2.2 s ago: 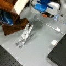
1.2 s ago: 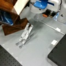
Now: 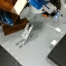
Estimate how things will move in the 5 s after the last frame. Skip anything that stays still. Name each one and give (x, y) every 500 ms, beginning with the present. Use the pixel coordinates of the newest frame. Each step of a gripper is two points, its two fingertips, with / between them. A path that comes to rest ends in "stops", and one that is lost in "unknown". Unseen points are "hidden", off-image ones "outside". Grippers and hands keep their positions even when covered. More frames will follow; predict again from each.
cream-colored book: (21, 4) (21, 4) (21, 4) (21, 4) (21, 4) (21, 4) (21, 4) (21, 4) (20, 4) (22, 7) (25, 12)
gripper: (34, 3)/(42, 10) (30, 1)/(38, 8) outside/(35, 4) outside/(32, 1) outside/(29, 0) outside/(30, 1) outside/(30, 1) outside outside (29, 1)/(29, 2) (32, 6)/(32, 7)

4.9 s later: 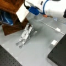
cream-colored book: (24, 11) (26, 16) (28, 21) (28, 25) (27, 27) (27, 27) (27, 29) stops
gripper: (31, 5)/(32, 6) (34, 11)/(35, 11) (35, 17)/(35, 18) (34, 23)/(35, 23) (33, 24)/(33, 24) (32, 25)/(33, 25) (32, 26)/(33, 26) (32, 25)/(32, 25) (31, 24)/(32, 24) (30, 24)/(34, 24) (31, 23)/(35, 23)

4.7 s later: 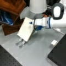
gripper: (30, 23)/(34, 24) (32, 22)/(36, 23) (36, 20)/(40, 23) (41, 17)/(46, 22) (46, 17)/(53, 22) (50, 18)/(58, 24) (51, 18)/(58, 24) (54, 17)/(61, 22) (54, 17)/(61, 22) (54, 18)/(62, 21) (54, 18)/(62, 21)

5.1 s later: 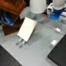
gripper: (54, 18)/(62, 21) (56, 19)/(61, 21) (58, 22)/(58, 22) (58, 25)/(58, 25) (57, 27)/(57, 27) (57, 28)/(57, 28) (57, 28)/(57, 28) (57, 28)/(57, 28) (57, 29)/(57, 29) (55, 29)/(56, 29) (56, 29)/(56, 29)

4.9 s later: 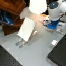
gripper: (56, 29)/(56, 29) (56, 27)/(56, 27) (56, 26)/(56, 26) (58, 24)/(58, 24) (59, 23)/(59, 23) (58, 22)/(60, 23) (55, 20)/(63, 23) (54, 19)/(63, 22) (47, 23)/(56, 25) (48, 26)/(56, 27) (47, 32)/(55, 33)

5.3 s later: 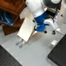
cream-colored book: (27, 29) (27, 29) (27, 29) (27, 29) (27, 29) (27, 29) (26, 30) (26, 31) (26, 31) (26, 32) (25, 32)
gripper: (47, 33)/(54, 34) (47, 37)/(54, 38) (48, 40)/(54, 40) (51, 41)/(56, 40) (52, 42)/(58, 40) (53, 43)/(59, 40) (53, 44)/(59, 41) (53, 45)/(58, 42) (54, 44)/(57, 43) (55, 43)/(56, 43) (56, 41)/(57, 40)

